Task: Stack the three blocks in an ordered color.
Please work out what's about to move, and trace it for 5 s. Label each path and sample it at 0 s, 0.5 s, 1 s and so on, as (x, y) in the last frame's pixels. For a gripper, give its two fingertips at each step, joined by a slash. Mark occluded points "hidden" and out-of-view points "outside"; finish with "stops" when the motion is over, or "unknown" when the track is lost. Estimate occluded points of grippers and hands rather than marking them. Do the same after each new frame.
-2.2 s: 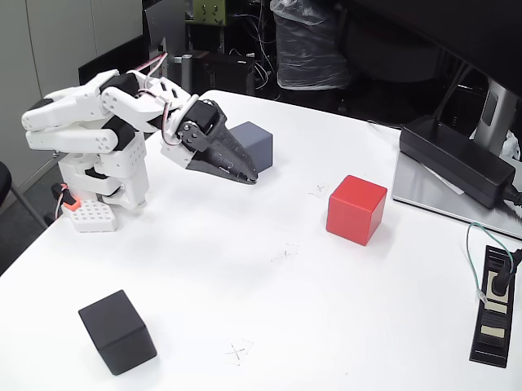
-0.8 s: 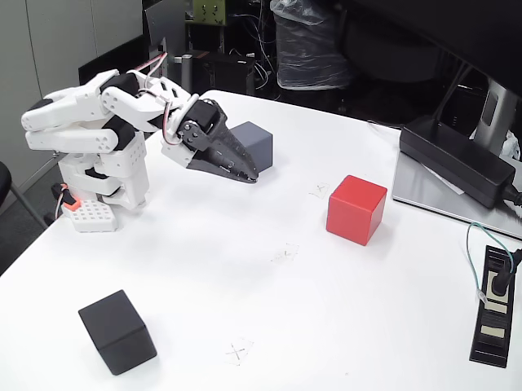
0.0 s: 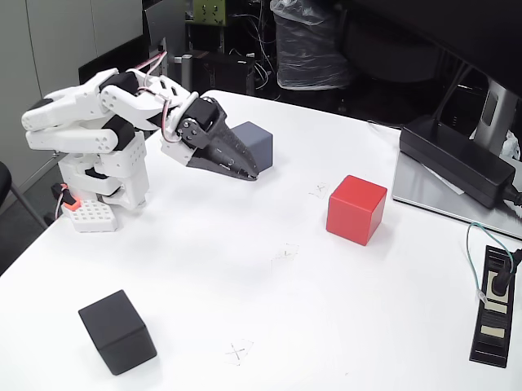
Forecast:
gray-blue cube: (246, 150) (246, 150) (246, 150) (246, 150) (246, 150) (246, 150) (246, 150) (246, 150) (246, 150) (244, 149) (256, 129)
gripper: (259, 177)/(259, 176) (251, 91)/(251, 91) (240, 75)/(247, 64) (242, 106)/(268, 85) (239, 136)/(269, 116) (234, 122)/(260, 104) (230, 135)/(257, 117) (228, 137)/(255, 120) (237, 159)/(268, 145) (233, 155)/(256, 141) (244, 138)/(266, 124)

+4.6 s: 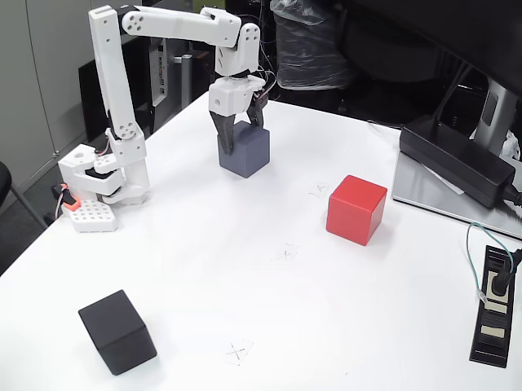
gray-blue cube: (244, 149) (259, 124) (291, 136) (324, 148) (356, 160) (357, 165) (358, 169) (358, 174) stops
gripper: (232, 154)/(254, 141) (248, 127)/(269, 113) (291, 120)/(322, 104) (328, 144)/(364, 128) (333, 164)/(373, 150) (332, 175)/(373, 162) (332, 172)/(389, 154) (337, 138)/(398, 111) (246, 174)/(330, 159) (96, 241)/(132, 283) (82, 286)/(115, 338)

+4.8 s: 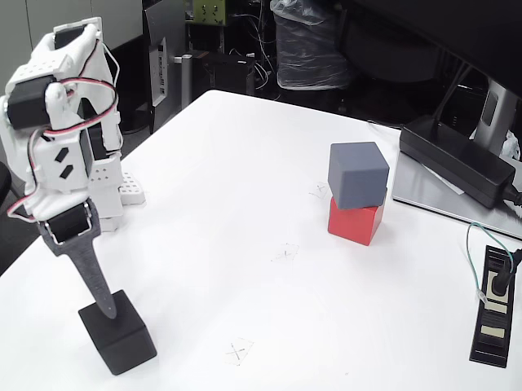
black cube: (117, 332) (119, 330) (121, 328) (149, 309) (185, 281) (273, 189) (332, 66) (335, 89) (345, 115) (351, 131) (351, 131)
gripper: (83, 267)/(116, 318) (87, 302)/(122, 356) (94, 314)/(124, 358) (123, 314)/(156, 343) (151, 279)/(200, 301) (242, 206)/(308, 189) (312, 69)/(356, 37) (312, 102)/(357, 83) (327, 116)/(372, 98) (327, 138)/(375, 124) (327, 138)/(375, 124)

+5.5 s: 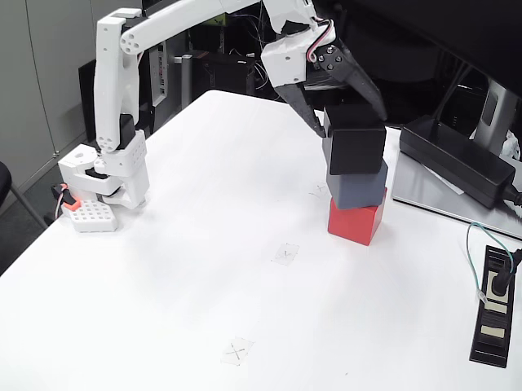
gripper: (327, 137)/(381, 122) (328, 131)/(382, 112) (300, 22)/outside outside outside (228, 91)/(228, 91) (250, 175)/(250, 175) (261, 185)/(261, 185) (261, 185)/(261, 184) (261, 184)/(261, 184) (264, 179)/(264, 178)

